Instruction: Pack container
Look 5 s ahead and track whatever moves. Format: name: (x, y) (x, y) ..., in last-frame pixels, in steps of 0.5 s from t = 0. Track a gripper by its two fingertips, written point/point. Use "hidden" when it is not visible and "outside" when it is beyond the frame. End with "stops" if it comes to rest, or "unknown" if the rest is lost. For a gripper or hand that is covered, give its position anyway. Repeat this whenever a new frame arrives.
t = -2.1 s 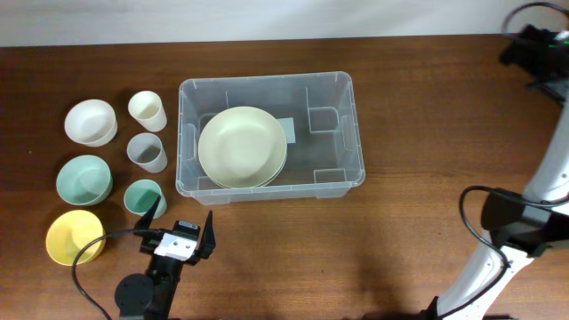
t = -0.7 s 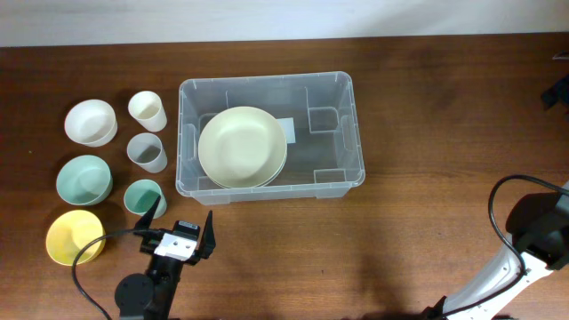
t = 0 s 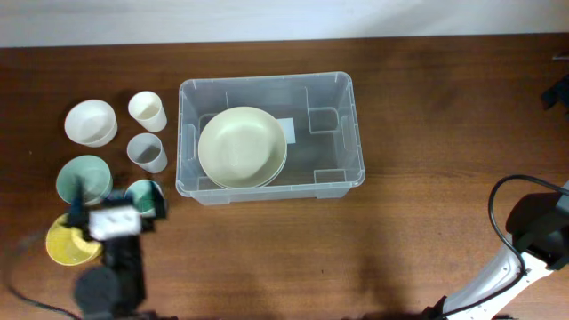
yellow bowl: (76, 237) hidden (76, 237) (76, 237) (76, 237) (76, 239) (76, 241) (76, 243) (101, 191) (142, 103) (262, 78)
robot's left gripper: (82, 180)/(146, 171) (17, 149)/(75, 126) (22, 216)/(50, 172) (31, 267)/(37, 219) (55, 273)/(63, 229) (72, 281)/(81, 242) (80, 274)/(84, 258) (80, 265)/(80, 265) (52, 266)/(52, 265) (64, 122)/(64, 122) (263, 86)/(264, 86)

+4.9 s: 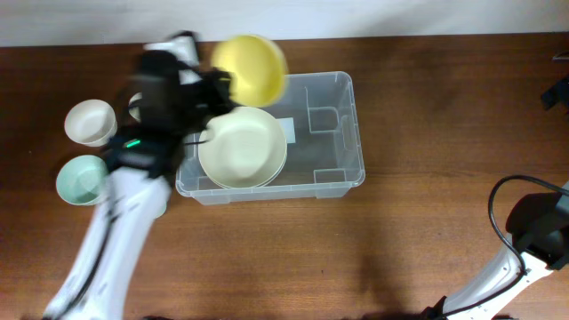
yellow bowl: (250, 70) (313, 108) (310, 116) (309, 129) stops
mint green bowl: (84, 180) (84, 180) (84, 180) (84, 180) (84, 180) (84, 180) (84, 180) (84, 180) (84, 180) (76, 148) (63, 94)
robot's left gripper: (237, 80)/(237, 80) (290, 110)/(290, 110) (285, 118)/(288, 117) (283, 116)/(292, 115) (207, 59)/(251, 48) (35, 171)/(61, 126) (55, 223)/(69, 179) (66, 225)/(77, 187) (76, 228)/(85, 197) (80, 211)/(80, 211) (35, 175)/(35, 175)

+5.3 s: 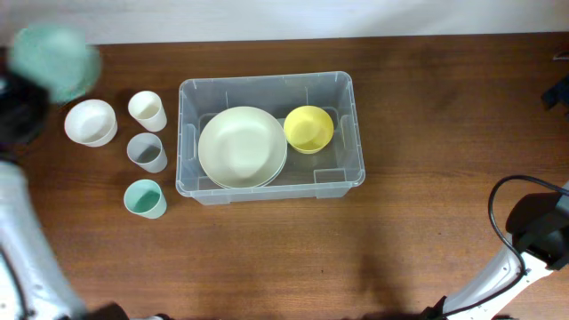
mint green bowl: (55, 62) (278, 63) (313, 106) (312, 120) (309, 125) stops
robot's left gripper: (59, 84)/(59, 84) (268, 79)/(268, 79) (290, 110)/(290, 110) (280, 115)/(293, 112) (247, 83)/(276, 76) (58, 100)/(90, 65) (45, 143)/(69, 105) (71, 161)/(88, 123) (75, 164)/(92, 127) (77, 163)/(91, 131) (78, 162)/(90, 133)

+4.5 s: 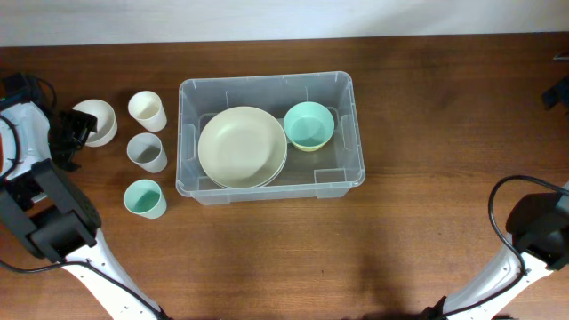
white bowl: (91, 123) (92, 124) (92, 125) (94, 125) (71, 88) (153, 51) (260, 71) (304, 102) (308, 112) (309, 121) (310, 121)
robot's left gripper: (77, 163)/(91, 131) (78, 162)/(90, 133) (86, 166)/(97, 142) (85, 151)/(88, 145) (69, 127)/(69, 127) (104, 44)/(104, 44) (282, 88)/(282, 88) (281, 106)/(281, 106) (285, 109)/(293, 109) (266, 105)/(296, 102) (278, 99)/(278, 99)

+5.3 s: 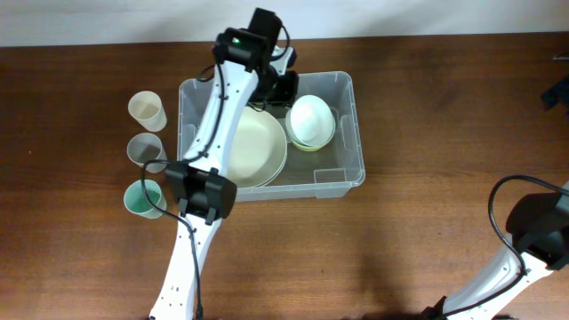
robot's left gripper: (292, 105)/(292, 105) (292, 103)/(292, 103) (287, 97)/(287, 97) (295, 103)/(295, 103) (296, 110)/(296, 110) (296, 105)/(296, 105) (283, 99)/(283, 99) (259, 85)/(266, 85) (103, 84)/(145, 66) (105, 106)/(144, 88) (116, 126)/(146, 110)

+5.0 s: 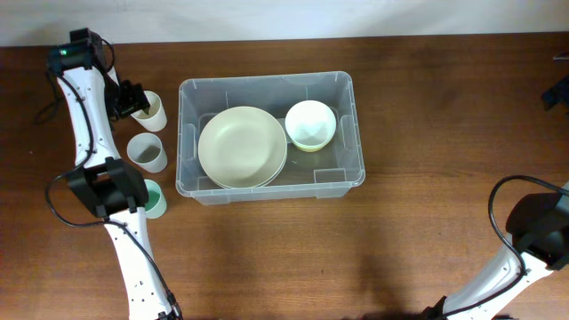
cream cup: (148, 110) (141, 108) (140, 56) (273, 82) (308, 128) (307, 153) (304, 151) (304, 159) stops
robot's left gripper: (116, 126)/(146, 110) (130, 116)/(131, 116) (129, 63)/(130, 63) (280, 94)/(280, 94) (300, 142)/(300, 143) (298, 149)/(298, 149) (293, 143)/(294, 143) (287, 142)/(297, 146) (272, 104)/(295, 111) (115, 97)/(143, 87) (117, 132)/(143, 121)

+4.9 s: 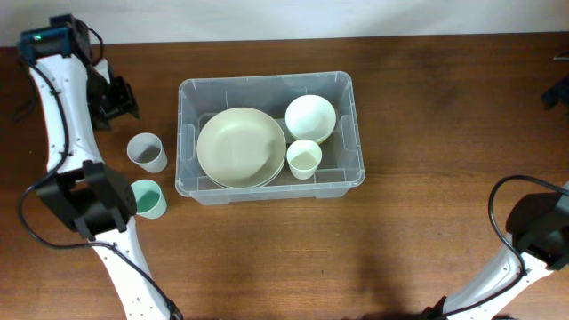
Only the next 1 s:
robot's left gripper: (113, 128)/(139, 116) (119, 143)/(144, 132) (117, 152)/(143, 142)

